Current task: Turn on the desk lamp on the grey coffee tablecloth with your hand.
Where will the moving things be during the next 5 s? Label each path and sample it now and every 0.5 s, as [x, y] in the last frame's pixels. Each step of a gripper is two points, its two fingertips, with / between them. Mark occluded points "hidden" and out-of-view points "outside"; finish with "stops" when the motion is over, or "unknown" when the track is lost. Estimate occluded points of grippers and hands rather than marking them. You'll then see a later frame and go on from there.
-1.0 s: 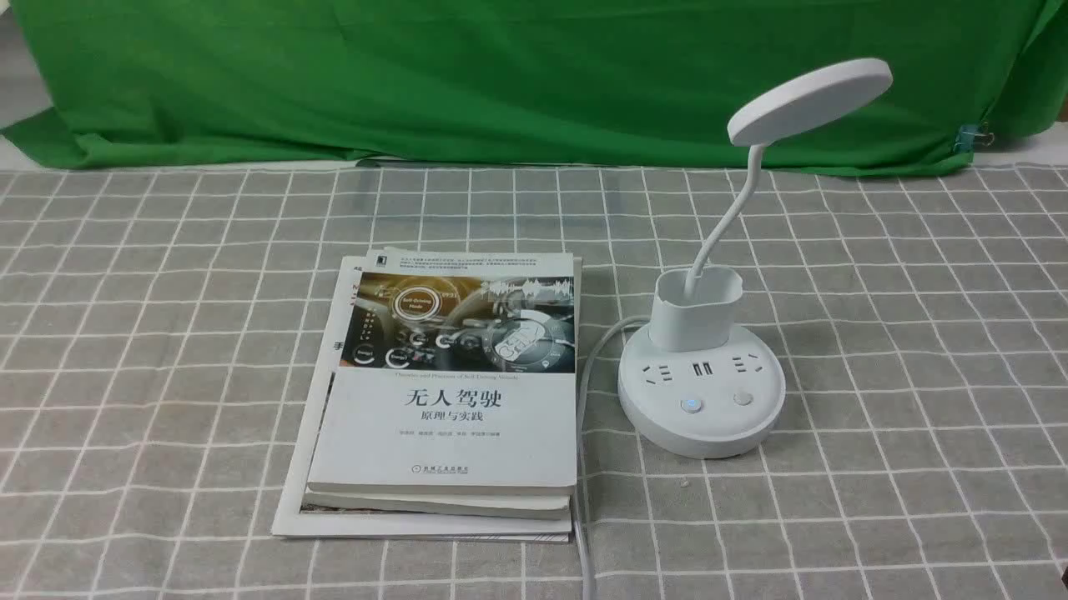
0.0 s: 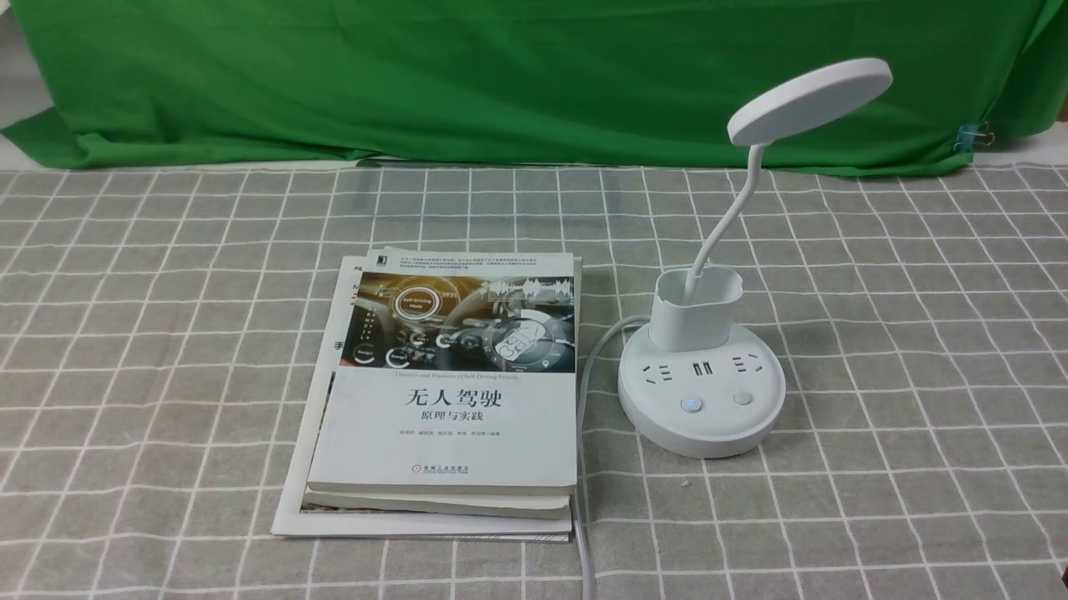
robot's right gripper: outside outside outside [855, 407]/[858, 406] [751, 405]/[754, 403] [737, 378]/[740, 377] [740, 371]/[743, 370] [731, 378]/[734, 377] [752, 358]/[755, 357] [870, 399]/[874, 397] [952, 366]/[961, 363]

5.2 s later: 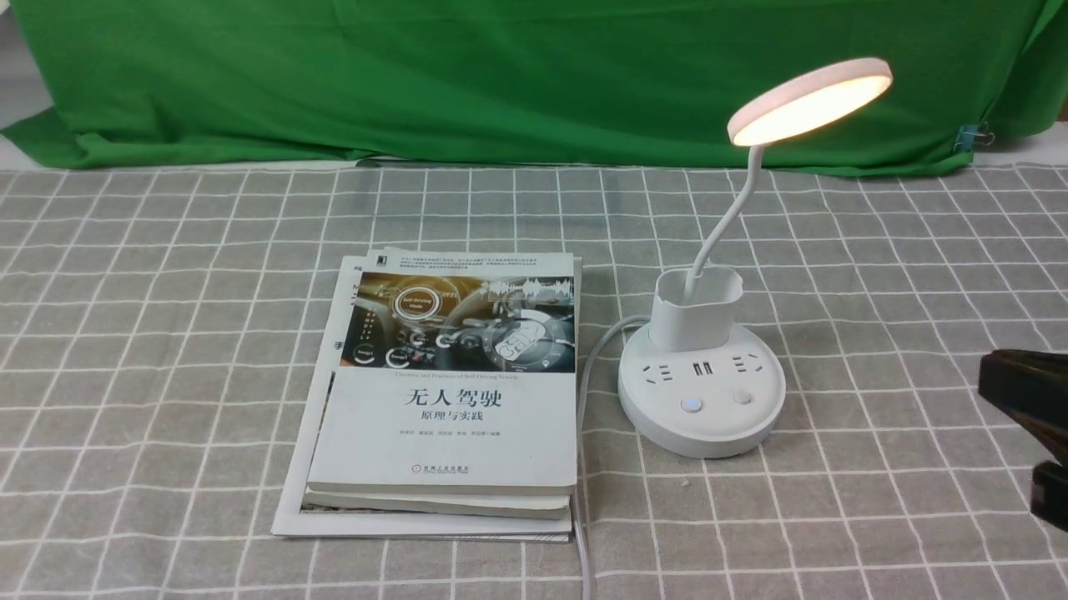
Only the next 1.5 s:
robot's right gripper: [1000, 371]/[1005, 370] outside outside outside

